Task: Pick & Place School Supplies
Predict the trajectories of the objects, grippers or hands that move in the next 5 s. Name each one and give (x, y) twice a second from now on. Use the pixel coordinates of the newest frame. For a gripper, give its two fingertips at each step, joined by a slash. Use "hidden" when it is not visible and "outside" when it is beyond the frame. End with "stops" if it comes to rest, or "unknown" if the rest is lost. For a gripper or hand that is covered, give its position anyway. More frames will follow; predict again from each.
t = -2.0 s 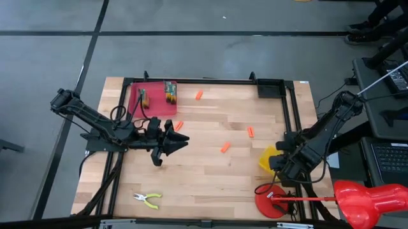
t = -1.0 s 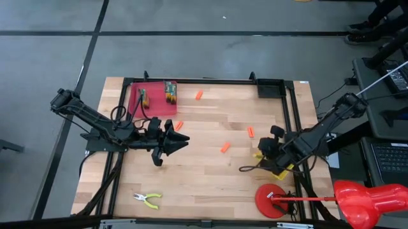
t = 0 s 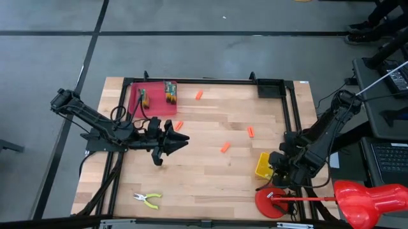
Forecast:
yellow plastic basket: (273, 169) (277, 171) (281, 173) stops
green-handled pliers: (148, 200) (148, 200) (148, 200) (148, 200) (148, 200) (148, 200) (148, 200) (162, 188) (205, 156) (219, 157) (230, 160)
robot's left gripper: (189, 139)/(188, 143) (189, 138)/(188, 142) (189, 138)/(188, 142) (189, 138)/(188, 142) (191, 140)/(192, 143) (153, 189)/(153, 193) (155, 192)/(155, 198) (164, 186)/(164, 187) (210, 145)/(210, 146) (227, 150)/(226, 151) (235, 153)/(235, 154)
robot's right gripper: (270, 167)/(271, 165) (278, 169)/(278, 167) (279, 169)/(280, 167) (279, 172)/(280, 164) (254, 187)/(253, 179) (252, 192)/(251, 185) (251, 190)/(250, 184) (249, 184)/(248, 178) (241, 177)/(240, 170) (234, 170)/(233, 162) (232, 166)/(231, 159)

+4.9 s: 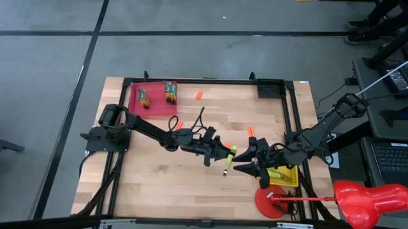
green-handled pliers: (229, 160) (230, 158) (230, 160) (229, 161) (229, 161) (229, 160) (229, 160) (231, 161) (244, 162) hidden hidden
robot's left gripper: (235, 154)/(235, 154) (235, 152)/(235, 153) (233, 152)/(233, 153) (233, 154)/(233, 155) (233, 153)/(233, 154) (233, 152)/(233, 153) (233, 152)/(233, 153) (233, 135)/(232, 141) (198, 119)/(200, 126) (191, 134)/(194, 141) (199, 147)/(202, 153)
robot's right gripper: (233, 167)/(232, 160) (232, 165)/(231, 158) (235, 168)/(234, 161) (234, 165)/(234, 159) (230, 160)/(230, 153) (223, 165)/(223, 158) (223, 161)/(223, 159) (225, 162)/(225, 160) (244, 164)/(244, 162) (262, 168)/(263, 166) (272, 173)/(272, 171)

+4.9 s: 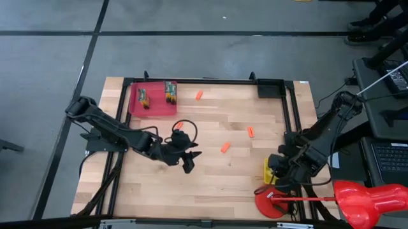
small orange block: (225, 148) (225, 148) (225, 148) (225, 148) (225, 148) (225, 148) (225, 148) (225, 147) (227, 147) (228, 147) (237, 158)
robot's left gripper: (198, 146)/(201, 152) (200, 146)/(204, 152) (200, 148)/(203, 154) (199, 150)/(202, 156) (192, 146)/(197, 151) (208, 152)/(212, 158) (222, 144)/(226, 149) (222, 143)/(226, 148) (224, 145)/(227, 150) (227, 148)/(227, 149) (235, 156)/(236, 157)
robot's right gripper: (272, 173)/(272, 171) (273, 174)/(273, 172) (272, 175)/(272, 173) (269, 178)/(270, 168) (253, 153)/(256, 147) (251, 158)/(254, 152) (250, 161)/(254, 154) (251, 162)/(255, 156) (251, 162)/(255, 156) (251, 162)/(255, 155) (249, 162)/(251, 154)

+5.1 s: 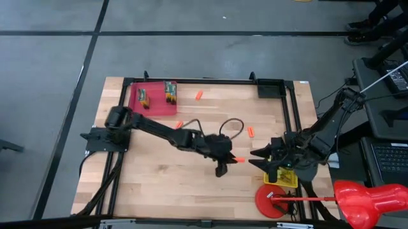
small orange block: (239, 160) (241, 159) (244, 155) (243, 151) (242, 147) (241, 137) (248, 112) hidden hidden hidden hidden
robot's left gripper: (237, 159)/(237, 160) (239, 160)/(239, 161) (241, 157)/(241, 158) (241, 157)/(241, 158) (240, 157)/(240, 159) (218, 148)/(219, 154) (176, 107)/(180, 111) (175, 106)/(178, 109) (175, 105)/(178, 107) (174, 102)/(177, 104) (171, 103)/(174, 105)
robot's right gripper: (249, 161)/(251, 153) (246, 158)/(247, 150) (243, 160)/(244, 152) (243, 157)/(244, 156) (243, 154)/(244, 153) (243, 140)/(243, 139) (249, 107)/(250, 107) (267, 91)/(269, 91) (272, 90)/(273, 90) (270, 90)/(277, 91) (246, 115)/(253, 113)

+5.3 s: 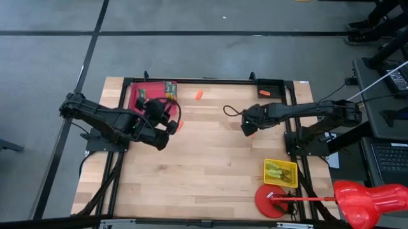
robot's left gripper: (168, 103)/(172, 105) (169, 106)/(173, 109) (170, 108)/(173, 111) (170, 109)/(173, 112) (170, 108)/(173, 111) (170, 108)/(173, 111) (170, 109)/(174, 112) (171, 112)/(174, 114) (170, 114)/(173, 117) (169, 115)/(172, 117) (186, 114)/(189, 115)
robot's right gripper: (253, 127)/(260, 124) (246, 131)/(255, 127) (245, 133)/(254, 129) (247, 135)/(251, 133) (244, 128)/(247, 128) (263, 96)/(265, 96) (272, 82)/(275, 83) (270, 86)/(275, 86) (227, 94)/(231, 93) (205, 98)/(209, 98) (213, 107)/(216, 104)

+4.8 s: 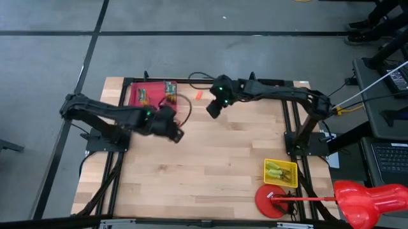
robot's left gripper: (173, 120)/(176, 122) (192, 101)/(194, 103) (203, 96)/(207, 98) (198, 92)/(203, 94) (197, 93)/(202, 95) (197, 95)/(202, 97) (196, 97)/(201, 100) (196, 97)/(200, 100) (196, 96)/(201, 98) (197, 96)/(199, 97) (203, 106)/(204, 107)
robot's right gripper: (209, 107)/(211, 104) (225, 105)/(229, 103) (239, 102)/(242, 101) (241, 104)/(244, 103) (241, 105)/(244, 104) (241, 107)/(244, 106) (241, 109)/(244, 108) (241, 109)/(244, 108) (241, 109)/(244, 108) (241, 109)/(244, 108) (237, 116)/(240, 113)

